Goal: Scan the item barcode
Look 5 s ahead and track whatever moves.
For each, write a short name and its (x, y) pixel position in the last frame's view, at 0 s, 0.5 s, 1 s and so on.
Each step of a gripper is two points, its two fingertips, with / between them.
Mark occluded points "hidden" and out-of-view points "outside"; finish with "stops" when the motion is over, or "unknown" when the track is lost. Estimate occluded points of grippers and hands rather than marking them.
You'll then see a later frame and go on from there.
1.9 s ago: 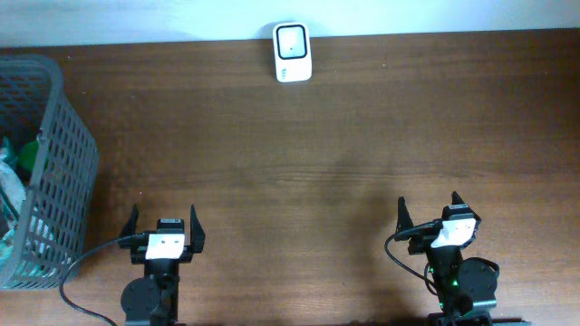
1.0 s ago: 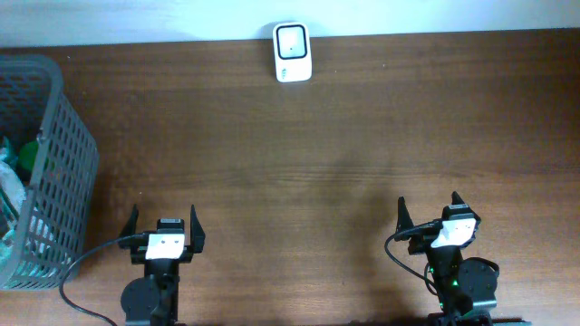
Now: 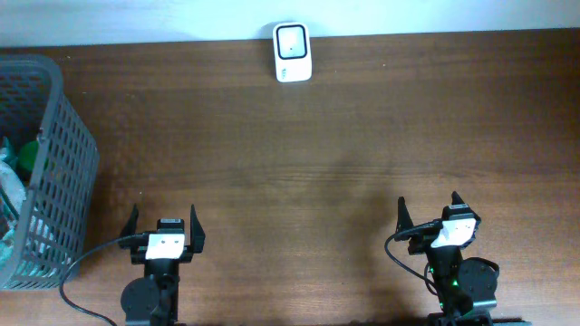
green 3M glove pouch: (4, 192) (4, 192) (4, 192) (4, 192) (4, 192) hidden (246, 91) (286, 134) (277, 173) (250, 182) (250, 182)
white tube with gold cap: (9, 187) (9, 187) (9, 187) (9, 187) hidden (2, 158) (152, 133) (287, 154) (307, 178) stops
robot's left gripper: (138, 207)/(190, 208) (137, 206)/(189, 206) (103, 109)/(168, 118) outside (8, 223)/(38, 198) outside (153, 58)/(153, 58) (310, 154)/(310, 154) (277, 146)/(277, 146) (219, 147)/(243, 155) outside

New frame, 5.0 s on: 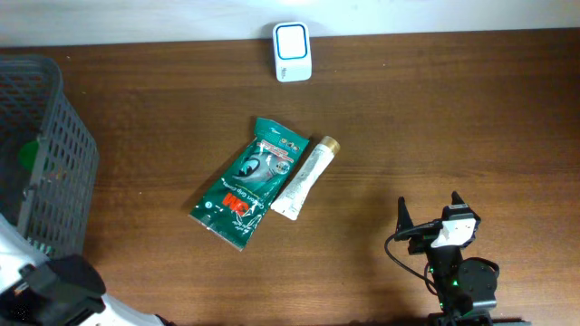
small jar with green lid: (33, 158) (33, 158) hidden hidden (203, 149) stops
light teal wipes packet: (13, 243) (13, 243) (13, 243) (13, 243) (13, 243) (13, 243) (13, 243) (13, 243) (123, 142) (212, 112) (270, 146)
robot's left gripper: outside (10, 161)/(47, 139) (17, 160)/(43, 144) (22, 89)/(62, 76) (187, 144)/(212, 141) (167, 110)/(207, 107) outside (17, 260)/(26, 244) (6, 132)/(15, 124) (312, 144)/(323, 147) (321, 149)/(350, 163)

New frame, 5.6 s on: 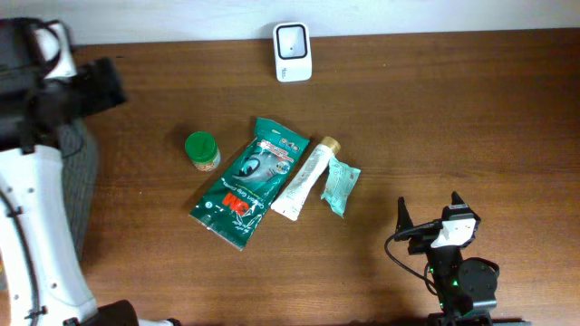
small orange tissue pack: (1, 264) hidden hidden hidden (182, 85) (383, 146) (399, 188) (399, 188) (398, 189) (395, 186) (390, 177)
robot's left gripper: (79, 96)/(128, 80) outside outside/(6, 249) (3, 240)/(3, 240) (215, 101)/(215, 101) (373, 160)/(380, 166) (209, 97)/(249, 103) (148, 103)/(195, 105) stops
robot's right gripper: (402, 199)/(448, 195) (402, 199)/(448, 195) (402, 199)/(448, 195) (402, 199)/(448, 195) (402, 199)/(448, 195) (402, 199)/(448, 195) (410, 197)/(459, 194) (407, 181)/(457, 172) (401, 198)/(402, 198) (406, 205)/(406, 205) (384, 173)/(402, 176)

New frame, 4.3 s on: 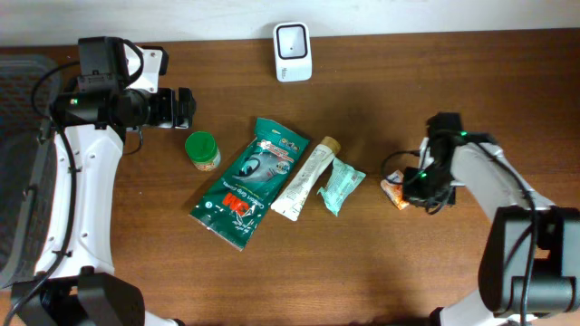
small orange tissue pack: (397, 189) (392, 181) (387, 172) (369, 105) (335, 94) hidden hidden hidden hidden (448, 163) (448, 161)
robot's right gripper: (412, 204)/(412, 204) (377, 174)/(395, 176) (389, 180)/(397, 182) (377, 116)/(377, 116) (344, 106)/(344, 106) (294, 13)/(294, 13) (295, 31)/(296, 31) (301, 35)/(301, 35) (398, 77)/(398, 77) (439, 164)/(464, 174) (320, 174)/(321, 174)

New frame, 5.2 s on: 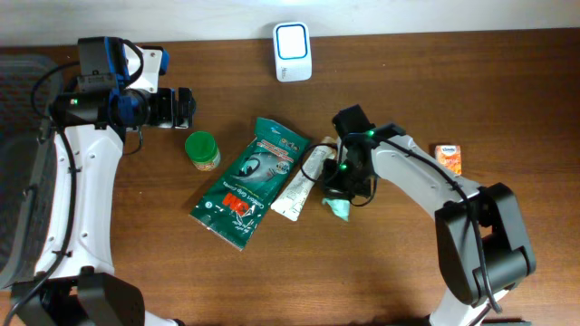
white tube with gold cap: (305, 178) (305, 178) (305, 178) (305, 178) (305, 178) (305, 178) (305, 178) (305, 178) (305, 178) (329, 168) (344, 155)
light teal wipes packet: (342, 192) (368, 185) (366, 176) (368, 124) hidden (295, 14) (299, 20) (412, 166) (424, 178) stops
robot's right gripper: (327, 195)/(327, 195) (384, 156)/(413, 164) (366, 183)/(376, 187) (381, 114)/(382, 114) (342, 18)/(342, 18) (295, 10)/(295, 9) (309, 13)/(310, 13) (422, 157)/(422, 157) (329, 165)/(368, 171) (306, 188)/(308, 189) (353, 163)/(368, 164)

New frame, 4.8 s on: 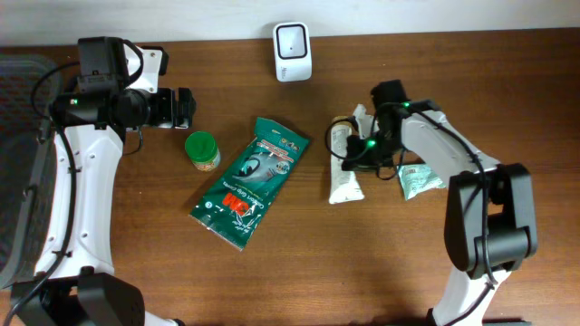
green 3M glove pouch: (250, 182) (250, 182) (250, 182) (250, 182) (250, 182) (250, 182) (249, 182) (245, 183) (242, 184) (264, 183) (294, 182)
white tube with gold cap: (343, 161) (344, 145) (343, 124) (329, 83) (311, 39) (347, 81) (375, 116) (391, 140) (407, 163) (411, 169) (411, 171)
light teal wipes packet: (424, 178) (424, 178) (424, 178) (424, 178) (424, 178) (424, 178) (426, 178) (432, 178) (437, 178) stops
robot's right gripper: (344, 168)/(344, 168) (347, 166)/(367, 167) (339, 123)/(340, 123) (323, 70)/(324, 70) (317, 45)/(317, 45) (317, 59)/(318, 59) (377, 161)/(378, 161) (348, 119)/(385, 128) (270, 141)/(289, 152) (325, 131)/(325, 131) (333, 134)/(333, 134)

